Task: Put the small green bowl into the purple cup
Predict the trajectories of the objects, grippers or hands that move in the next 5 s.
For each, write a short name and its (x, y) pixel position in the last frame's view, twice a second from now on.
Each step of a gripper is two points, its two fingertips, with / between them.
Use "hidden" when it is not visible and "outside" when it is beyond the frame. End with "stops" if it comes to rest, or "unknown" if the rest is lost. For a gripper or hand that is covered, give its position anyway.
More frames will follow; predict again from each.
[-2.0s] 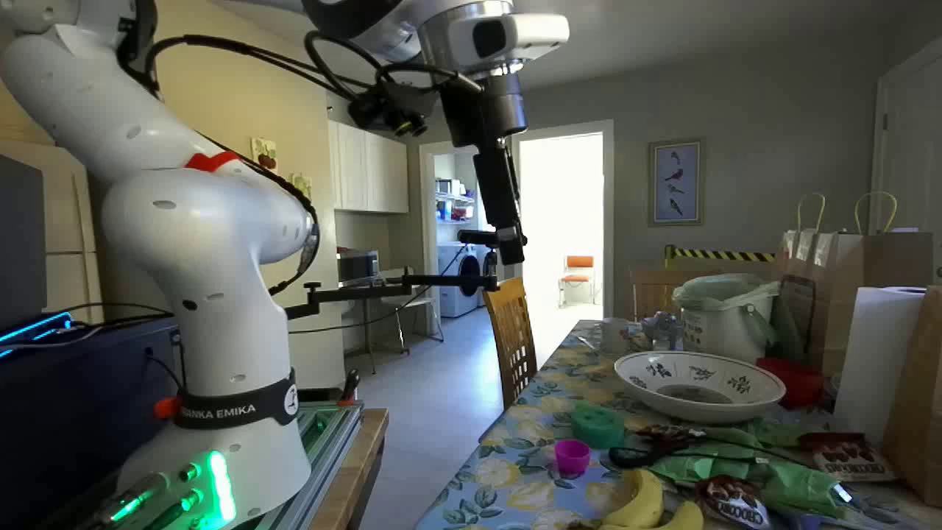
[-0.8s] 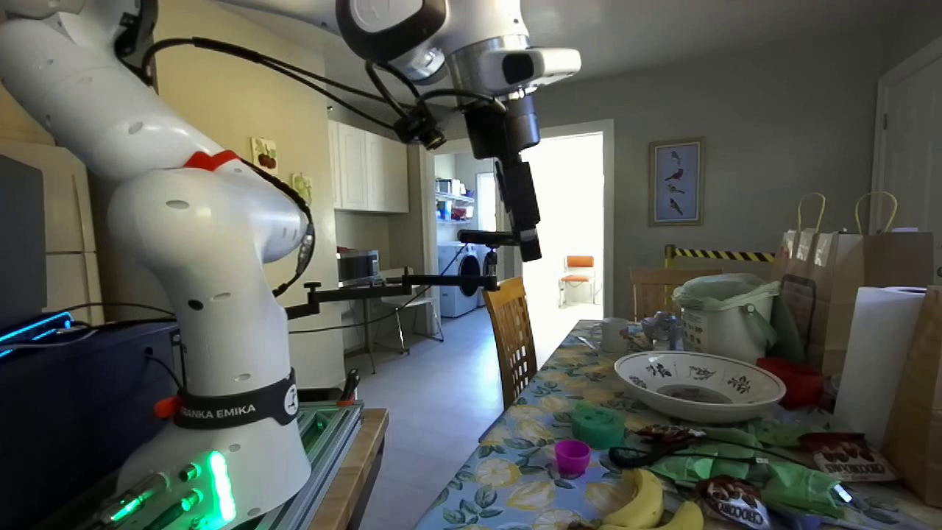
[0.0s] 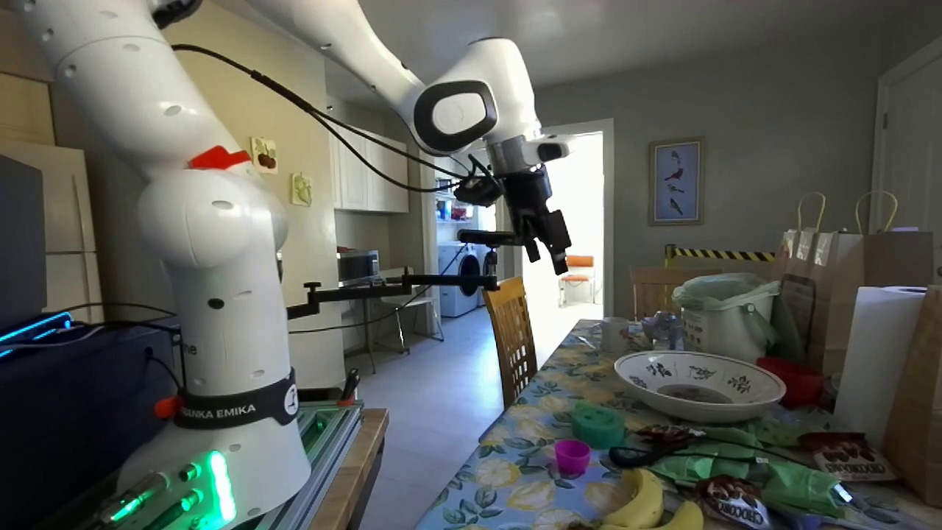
gripper: (562, 273)/(537, 262) (559, 291)/(531, 283) (560, 292)/(533, 283) (581, 310)/(552, 300) (595, 332)/(565, 320) (590, 341)/(557, 330) (594, 341)/(558, 333) (591, 350)/(555, 341) (595, 375)/(557, 364) (612, 386)/(572, 381) (603, 387)/(563, 382)

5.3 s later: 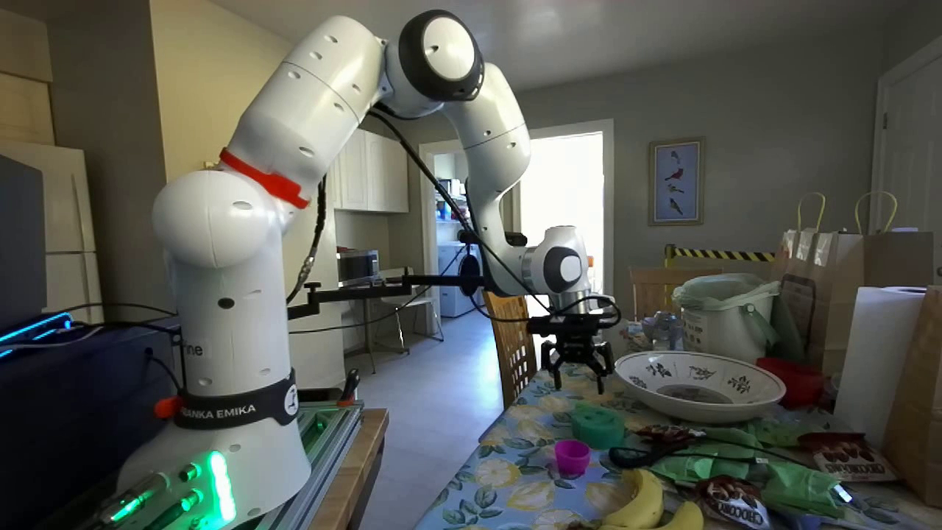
small green bowl: (586, 411) (586, 411) (586, 411) (586, 411) (586, 411) (586, 410) (582, 399) (576, 386) (569, 362) (597, 363) (593, 370)
gripper: (601, 392)/(561, 389) (603, 398)/(563, 396) (602, 398)/(563, 396) (602, 400)/(563, 398) (598, 409)/(571, 407) (594, 411)/(582, 410) (599, 406)/(588, 405) (582, 385)/(572, 384) (571, 360)/(563, 358) (596, 363)/(590, 362) (589, 372)/(585, 370)

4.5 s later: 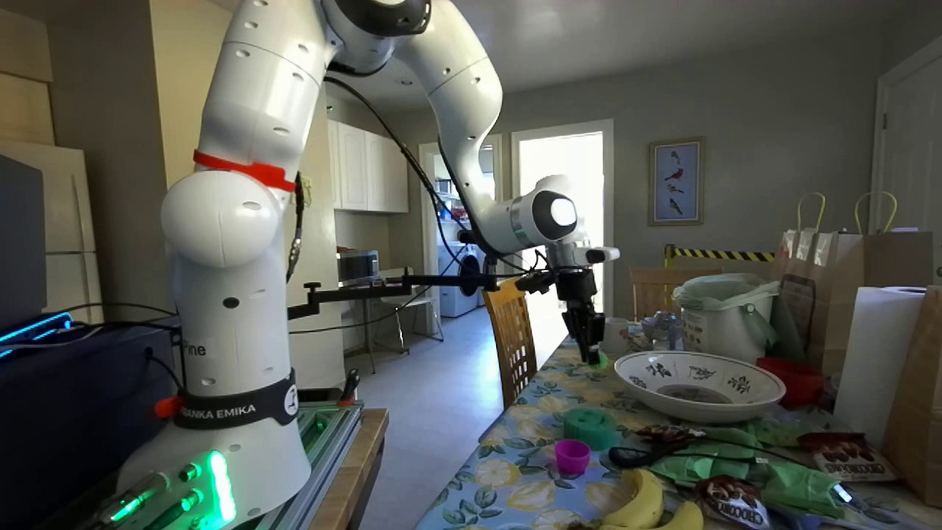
small green bowl: (598, 362) (593, 370) (593, 370) (585, 385) (577, 401) (572, 411) (570, 415) (572, 420) (573, 429) (574, 437) (574, 443)
gripper: (596, 363)/(590, 361) (589, 372)/(585, 370) (589, 372)/(585, 370) (593, 379)/(589, 377) (577, 402)/(572, 399) (566, 414)/(560, 412) (568, 415)/(563, 412) (566, 423)/(561, 420) (566, 436)/(561, 432) (570, 441)/(565, 436) (575, 445)/(565, 436)

